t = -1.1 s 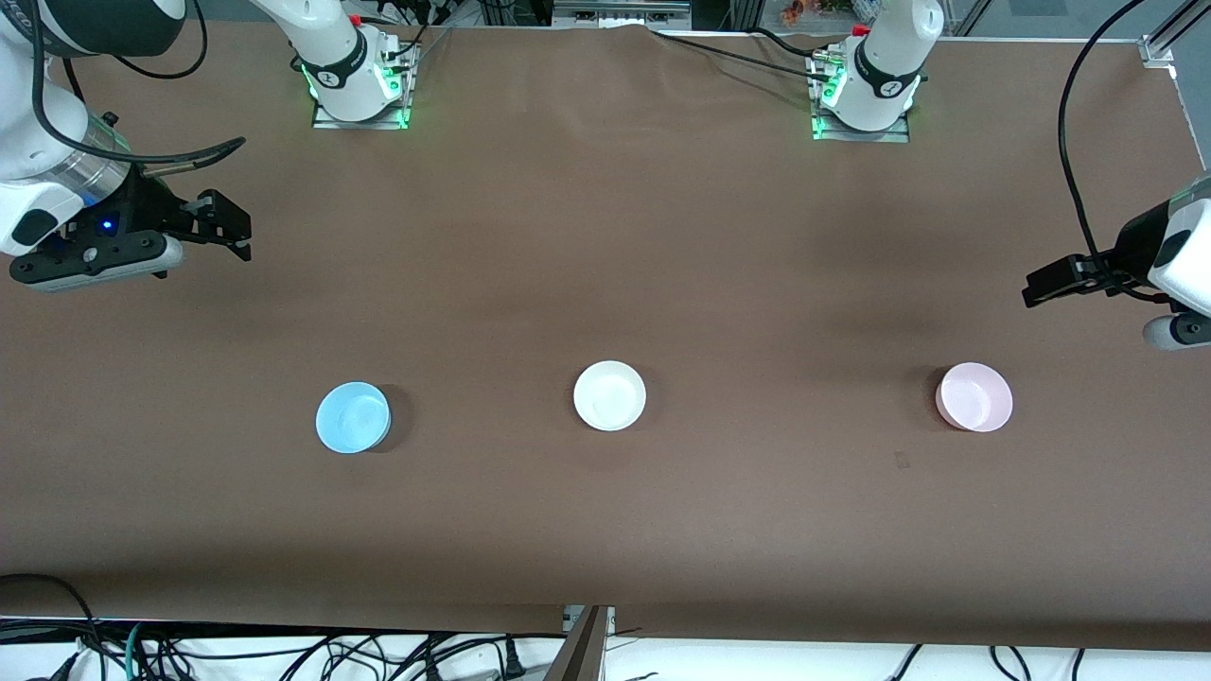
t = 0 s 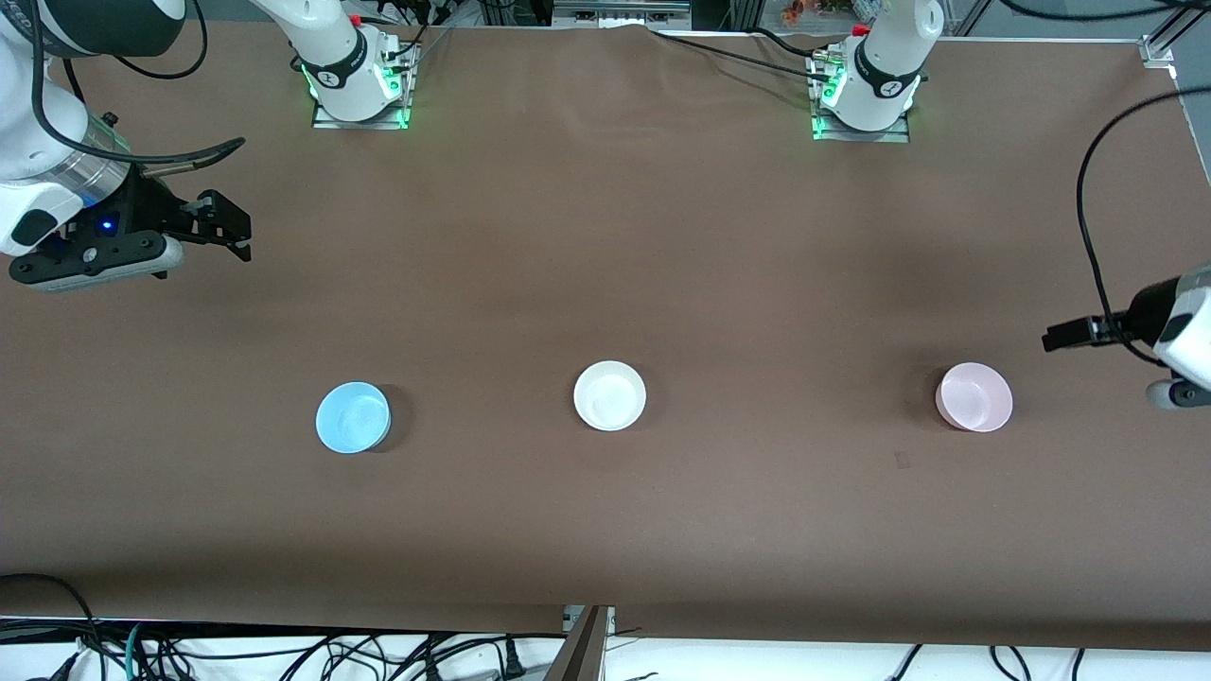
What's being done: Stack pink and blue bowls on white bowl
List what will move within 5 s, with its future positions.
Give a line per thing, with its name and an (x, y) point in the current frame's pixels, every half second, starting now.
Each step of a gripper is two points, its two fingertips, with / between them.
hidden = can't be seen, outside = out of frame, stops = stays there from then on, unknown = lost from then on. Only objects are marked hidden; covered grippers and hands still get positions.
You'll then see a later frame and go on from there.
pink bowl: (974, 397) (974, 397) (974, 397) (974, 397) (979, 404) (892, 411) (769, 417) (658, 397) (612, 382) (609, 388) (609, 393)
blue bowl: (354, 418) (354, 418) (354, 418) (354, 418) (354, 418) (355, 417) (357, 415) (342, 405) (316, 365) stops
robot's left gripper: (1046, 342)/(1114, 334) (1029, 386)/(1083, 382) (1007, 407)/(1054, 406) (998, 408)/(1030, 408) (1014, 407)/(1015, 407) (977, 426)/(978, 426) (805, 423)/(807, 424) (686, 395)/(687, 395) (639, 377)/(640, 377) (642, 383)/(643, 383) (641, 389)/(644, 389)
robot's right gripper: (167, 273)/(243, 257) (164, 273)/(241, 258) (152, 277)/(227, 266) (176, 302)/(246, 293) (260, 392)/(317, 385) (299, 419)/(348, 412) (324, 419)/(333, 418) (307, 410)/(308, 410) (278, 376)/(280, 376) stops

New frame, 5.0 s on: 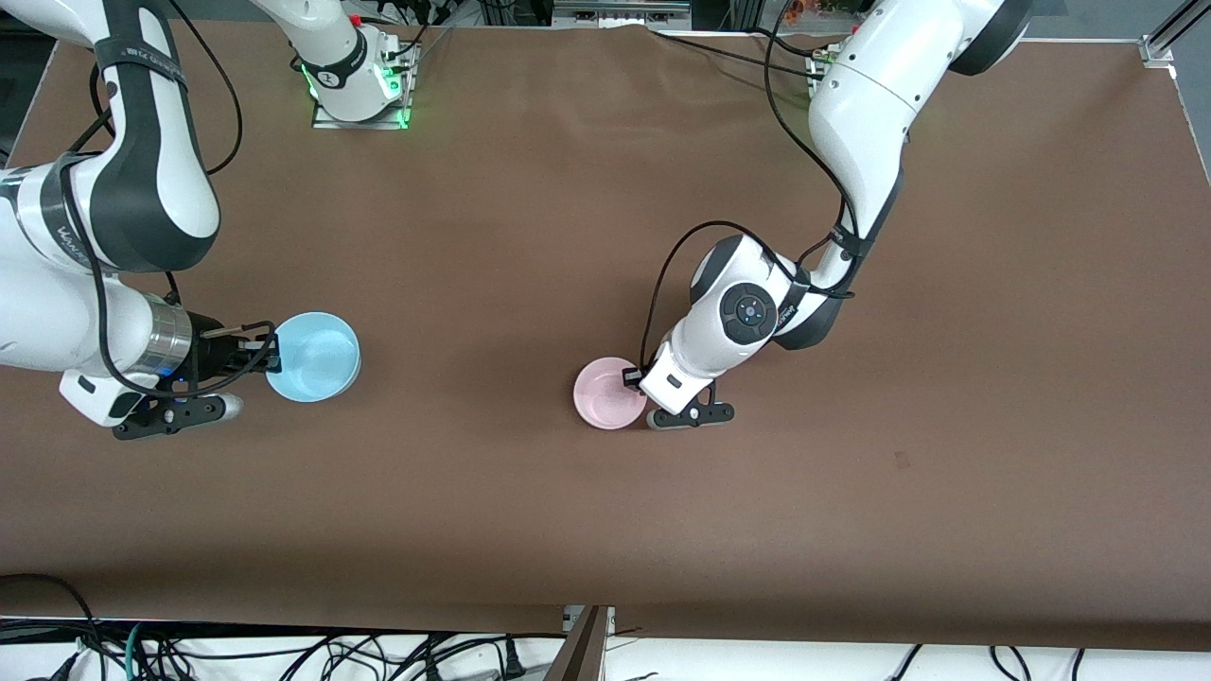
blue bowl: (314, 358) (367, 361) (452, 368) (537, 375) (609, 381) (611, 384) stops
robot's left gripper: (641, 389)/(644, 389) (659, 412)/(696, 406) (892, 403)/(951, 387) (1014, 333)/(1080, 316) (1018, 291)/(1085, 274) (1010, 290)/(1078, 277) stops
robot's right gripper: (275, 367)/(276, 367) (329, 369)/(331, 369) (498, 377)/(500, 377) (578, 369)/(579, 369) (578, 376)/(579, 376) (582, 380)/(584, 380) (583, 384)/(584, 384) (581, 388)/(586, 389) (558, 391)/(599, 397) (381, 389)/(440, 394) (195, 242)/(267, 240)

